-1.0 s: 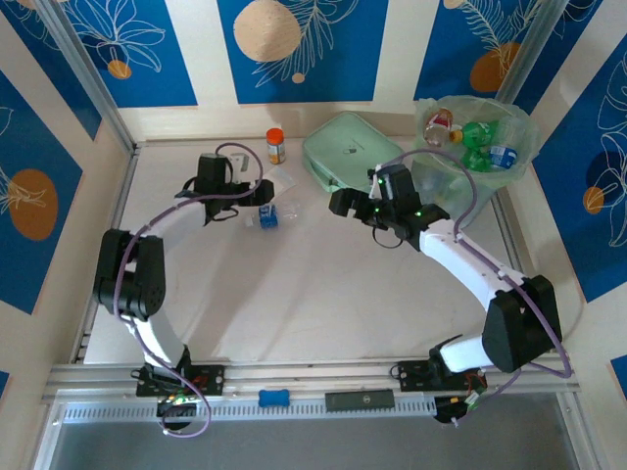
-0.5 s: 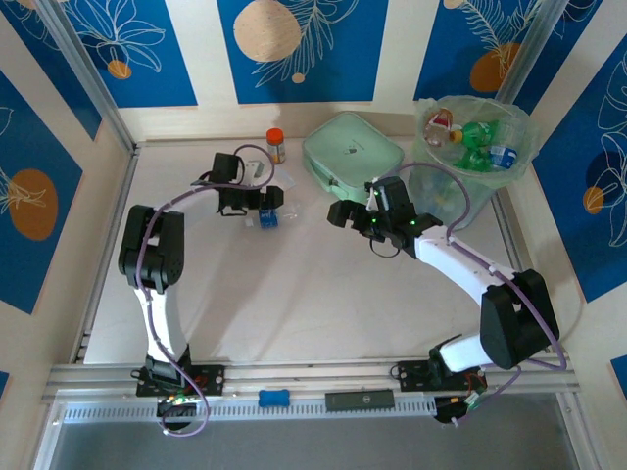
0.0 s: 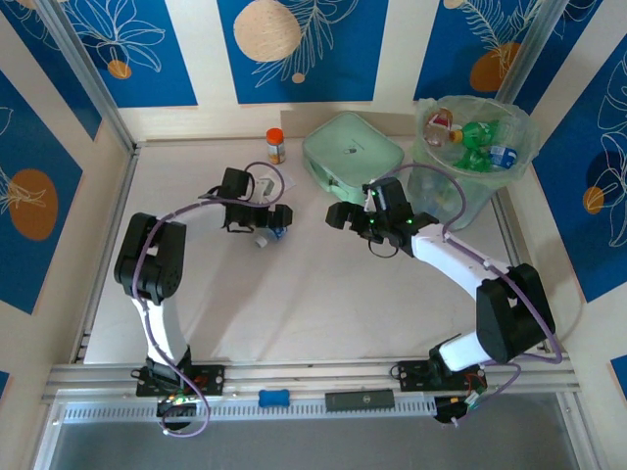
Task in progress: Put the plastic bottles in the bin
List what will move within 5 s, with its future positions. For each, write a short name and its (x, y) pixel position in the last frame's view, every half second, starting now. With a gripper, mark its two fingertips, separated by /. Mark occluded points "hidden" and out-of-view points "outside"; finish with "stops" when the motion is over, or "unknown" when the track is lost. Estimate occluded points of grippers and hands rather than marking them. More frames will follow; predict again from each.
clear plastic bottle with blue label: (278, 225) (280, 228) (278, 227) (286, 226) (304, 230) (315, 233) (321, 235) (367, 191) (432, 117) (477, 124) (474, 133)
robot's left gripper: (266, 219)/(291, 219) (270, 225)/(296, 229) (271, 231)/(290, 235) (279, 231)/(295, 236) (304, 239)/(318, 245) (315, 241)/(327, 249) (310, 238)/(331, 250) (266, 229)/(298, 236) (247, 239)/(281, 243) stops
robot's right gripper: (331, 218)/(359, 227) (330, 218)/(358, 227) (331, 219)/(359, 228) (323, 214)/(349, 222) (308, 211)/(330, 217) (310, 213)/(328, 219) (312, 214)/(324, 218) (346, 174)/(360, 177) (430, 95)/(449, 101) (482, 102)/(501, 110) (478, 112)/(497, 125)

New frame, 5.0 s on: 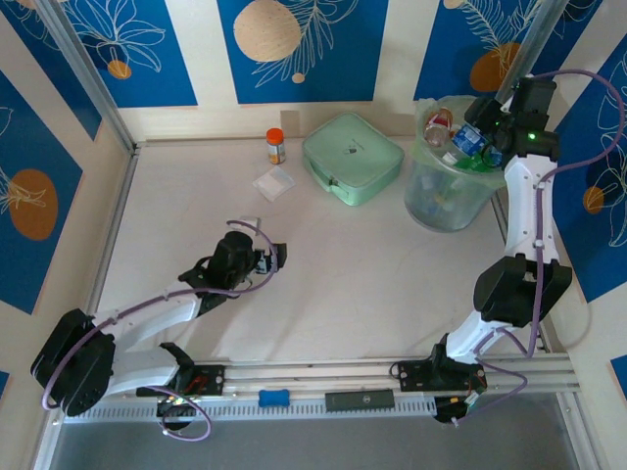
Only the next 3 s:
robot's left gripper: (246, 241)/(279, 244) (244, 240)/(277, 243) (216, 232)/(249, 227) (178, 231)/(214, 223) (168, 233)/(204, 229) (179, 224)/(214, 223) (182, 224)/(216, 225)
robot's right gripper: (477, 112)/(497, 125) (480, 98)/(511, 118) (388, 157)/(423, 159) (352, 231)/(382, 217) (382, 223)/(413, 217) (400, 220)/(432, 219) (399, 217)/(431, 217)

